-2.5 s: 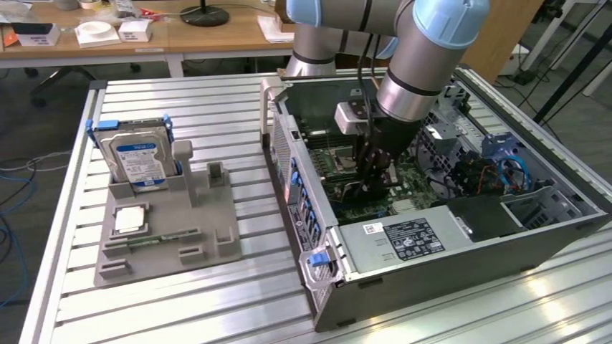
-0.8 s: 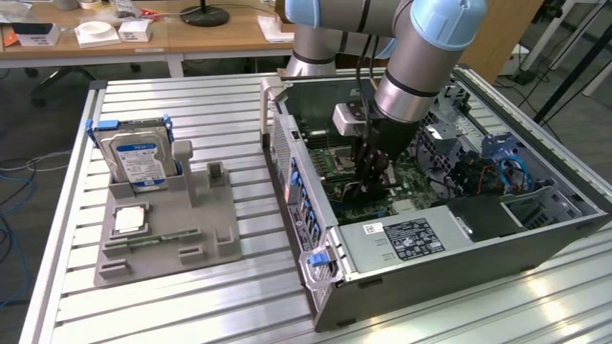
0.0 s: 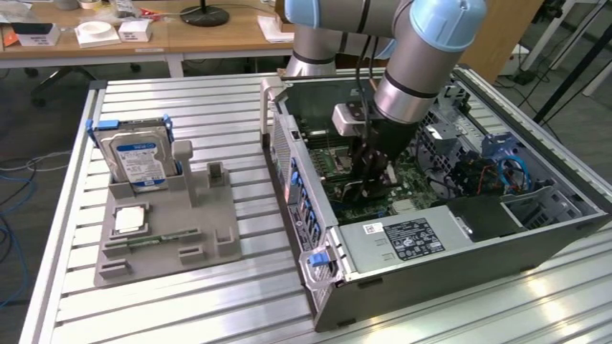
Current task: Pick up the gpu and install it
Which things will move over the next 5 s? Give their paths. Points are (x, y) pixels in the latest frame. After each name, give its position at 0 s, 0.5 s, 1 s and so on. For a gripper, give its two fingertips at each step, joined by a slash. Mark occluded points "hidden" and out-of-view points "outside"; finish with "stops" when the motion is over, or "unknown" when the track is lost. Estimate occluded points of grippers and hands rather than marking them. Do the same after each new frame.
gripper: (353, 184)/(360, 200) (354, 176)/(363, 194) (356, 167)/(364, 185) (356, 167)/(364, 183) (358, 171)/(362, 179) (360, 175)/(360, 175) (360, 175)/(360, 175) (360, 175)/(360, 175) (360, 175)/(360, 175) (360, 176)/(360, 177) (357, 180)/(357, 180)

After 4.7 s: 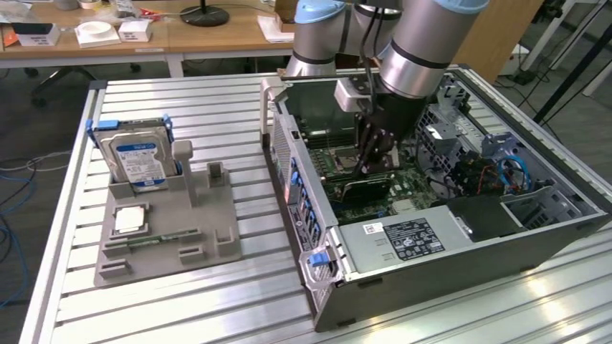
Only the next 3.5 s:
gripper: (359, 178)/(359, 178) (357, 181)/(357, 182) (356, 184)/(356, 184) (356, 185)/(356, 185) (356, 177)/(357, 178) (346, 176)/(346, 176) (334, 176)/(334, 176) (331, 170)/(331, 170)

